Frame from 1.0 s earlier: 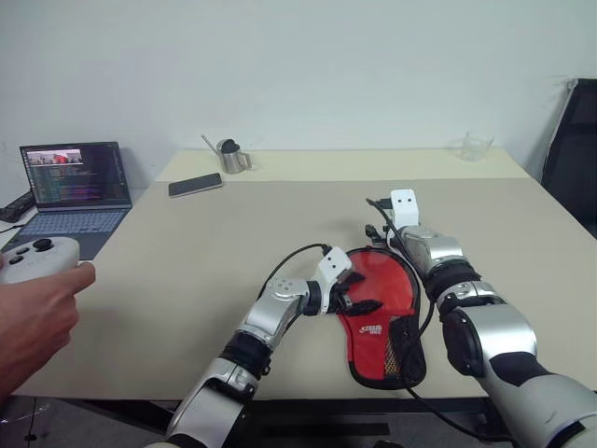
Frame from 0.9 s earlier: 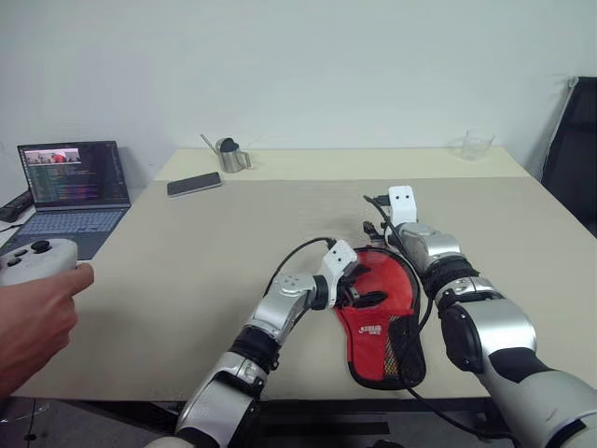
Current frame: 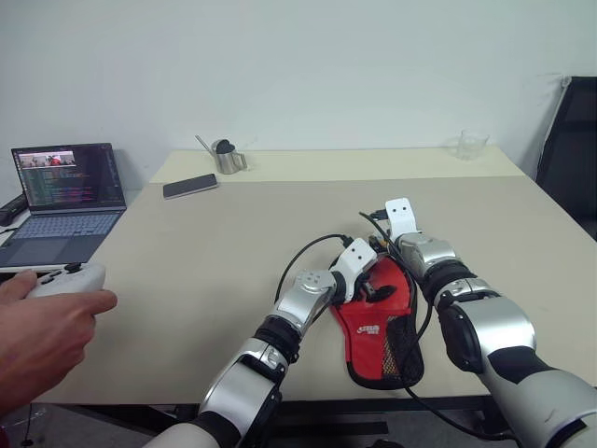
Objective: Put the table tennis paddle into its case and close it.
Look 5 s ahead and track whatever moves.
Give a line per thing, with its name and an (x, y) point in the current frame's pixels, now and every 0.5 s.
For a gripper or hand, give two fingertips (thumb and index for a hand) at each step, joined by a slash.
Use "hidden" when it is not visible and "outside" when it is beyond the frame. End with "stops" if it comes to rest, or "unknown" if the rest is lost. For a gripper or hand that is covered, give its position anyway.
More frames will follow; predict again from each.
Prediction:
red and black paddle case: (378, 315) (378, 315) (378, 315) (378, 315) (378, 315) (378, 316) (382, 316) (389, 319) (393, 320) (397, 323) (396, 325)
white plush zipper charm: (384, 242) (391, 242) (396, 240) (396, 240) (397, 241) (403, 242) (429, 241) (450, 263) (460, 280) (468, 315) (472, 357)
left gripper: (396, 288)/(380, 264) (396, 287)/(380, 264) (396, 287)/(380, 264) (396, 287)/(380, 264) (397, 288)/(380, 265) (398, 288)/(381, 265) (402, 288)/(384, 266) (409, 291)/(392, 268) (413, 295)/(396, 271) (418, 299)/(399, 273) (417, 301)/(399, 276)
right gripper: (372, 240)/(388, 236) (379, 238)/(394, 235) (377, 233)/(395, 232) (383, 233)/(395, 232) (379, 236)/(393, 234) (379, 237)/(397, 233) (402, 233)/(421, 230) (428, 260)/(442, 250) (451, 282)/(455, 268) (457, 315)/(462, 301) (465, 355)/(470, 341)
human hand: (33, 273)/(116, 298) (4, 259)/(97, 284) (8, 259)/(103, 283) (13, 263)/(105, 289) (14, 275)/(101, 305) (14, 290)/(98, 318) (0, 315)/(91, 337) (6, 368)/(30, 437) (2, 353)/(14, 385) (3, 359)/(21, 392) (9, 359)/(33, 397)

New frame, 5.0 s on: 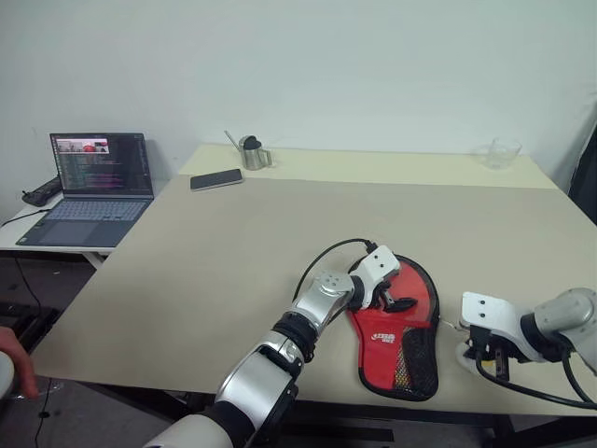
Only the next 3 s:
red and black paddle case: (396, 325) (396, 326) (395, 327) (395, 327) (395, 327) (387, 322) (386, 320)
white plush zipper charm: (472, 357) (476, 385) (476, 434) hidden (423, 428) (429, 433) (427, 424)
left gripper: (417, 301)/(399, 276) (416, 302)/(399, 277) (416, 303)/(399, 278) (416, 304)/(399, 278) (415, 304)/(399, 278) (410, 281)/(389, 252) (240, 274)/(226, 243)
right gripper: (465, 355)/(470, 341) (466, 385)/(471, 371) (470, 437)/(477, 424) (478, 446)/(485, 443) (462, 446)/(470, 441) (433, 327)/(429, 283) (453, 282)/(455, 248)
human hand: (9, 359)/(33, 397) (13, 366)/(36, 408) (15, 371)/(38, 413) (13, 373)/(35, 417) (8, 366)/(31, 407) outside outside

